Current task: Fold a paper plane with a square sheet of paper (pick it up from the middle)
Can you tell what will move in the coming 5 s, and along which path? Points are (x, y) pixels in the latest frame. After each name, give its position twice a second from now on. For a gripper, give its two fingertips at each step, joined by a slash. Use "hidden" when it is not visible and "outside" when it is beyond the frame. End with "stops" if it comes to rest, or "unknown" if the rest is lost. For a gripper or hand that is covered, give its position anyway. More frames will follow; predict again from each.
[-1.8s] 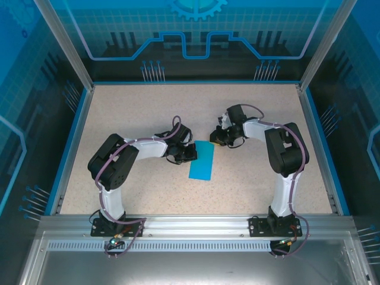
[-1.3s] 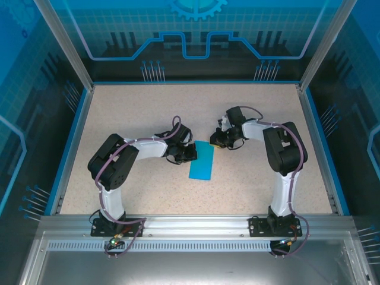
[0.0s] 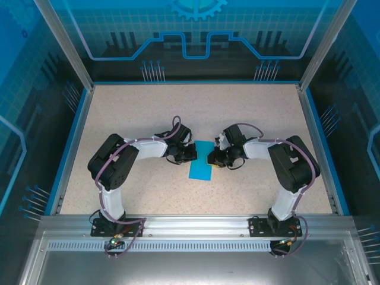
robot's left gripper: (195, 159)/(195, 159) (195, 159)/(195, 159) (195, 159)/(195, 159) (195, 159)/(195, 159) (194, 160)/(195, 160) (190, 149)/(195, 147) (188, 151)/(195, 147) (189, 154)/(196, 150) (191, 152)/(199, 147) (194, 153)/(200, 149) (195, 155)/(200, 152)
robot's right gripper: (207, 163)/(209, 164) (207, 164)/(209, 164) (207, 174)/(208, 175) (205, 178)/(207, 178) (209, 177)/(212, 178) (210, 161)/(217, 163) (206, 161)/(212, 164) (206, 162)/(212, 164) (206, 162)/(213, 164) (207, 162)/(213, 164) (207, 160)/(217, 163)

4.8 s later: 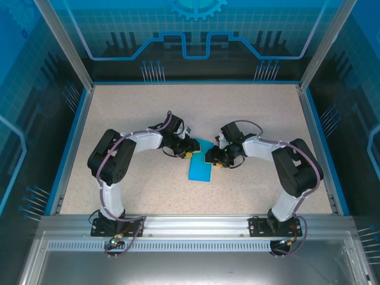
robot's left gripper: (195, 155)/(200, 152) (196, 157)/(201, 154) (199, 159)/(204, 156) (199, 160)/(204, 157) (197, 162)/(202, 159) (189, 156)/(198, 151) (188, 157)/(196, 154) (190, 166)/(197, 164) (192, 166)/(197, 164) stops
robot's right gripper: (206, 161)/(214, 164) (203, 168)/(215, 167) (191, 181)/(205, 172) (192, 178)/(204, 170) (198, 173)/(200, 172) (204, 171)/(204, 171) (208, 167)/(208, 167) (208, 165)/(208, 165) stops

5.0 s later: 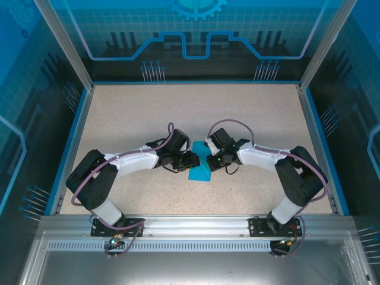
robot's left gripper: (193, 167)/(199, 165) (194, 167)/(199, 165) (195, 166)/(200, 165) (198, 165)/(200, 164) (201, 162)/(201, 162) (202, 164)/(202, 164) (201, 166)/(202, 165) stops
robot's right gripper: (210, 164)/(211, 164) (210, 164)/(210, 163) (210, 164)/(211, 164) (210, 164)/(211, 164) (211, 165)/(211, 165) (211, 165)/(211, 165) (211, 165)/(211, 165) (210, 165)/(211, 165) (207, 165)/(210, 165) (204, 176)/(205, 176) (205, 176)/(206, 176)

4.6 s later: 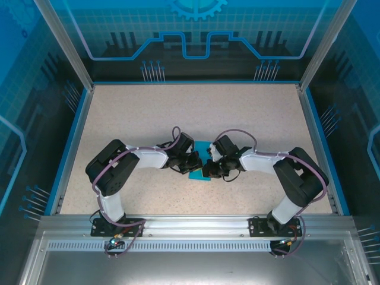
robot's right gripper: (203, 175)/(204, 175) (206, 177)/(207, 177) (207, 177)/(208, 178) (203, 173)/(204, 173) (207, 175)/(208, 175) (206, 176)/(207, 176) (207, 178)/(209, 178) (210, 181)/(211, 181) (205, 173)/(207, 173) (207, 177)/(208, 177) (207, 177)/(208, 177)

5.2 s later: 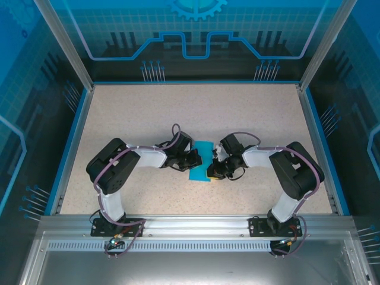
robot's left gripper: (200, 164)/(201, 163) (196, 158)/(197, 158) (195, 157)/(195, 157) (190, 153)/(190, 153) (201, 154)/(201, 154) (200, 164)/(200, 164) (196, 160)/(197, 160) (192, 157)/(192, 157) (193, 151)/(193, 150) (195, 162)/(196, 162) (195, 162)/(196, 162)
robot's right gripper: (207, 177)/(208, 177) (207, 177)/(208, 177) (207, 177)/(208, 177) (207, 177)/(208, 177) (207, 177)/(208, 177) (207, 177)/(208, 177) (207, 177)/(208, 177) (207, 177)/(208, 177) (207, 177)/(208, 177) (207, 176)/(208, 176) (198, 166)/(200, 166)

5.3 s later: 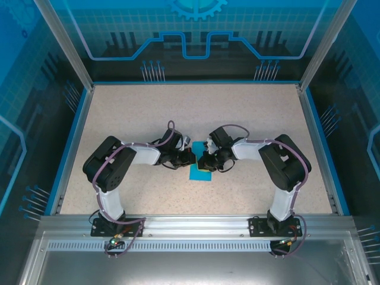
robot's right gripper: (198, 169)/(200, 170) (203, 175)/(205, 176) (209, 180)/(211, 181) (212, 171)/(217, 172) (208, 165)/(214, 168) (208, 165)/(214, 168) (209, 165)/(213, 168) (207, 163)/(211, 165) (206, 164)/(211, 167) (205, 164)/(209, 166) (207, 165)/(208, 165)

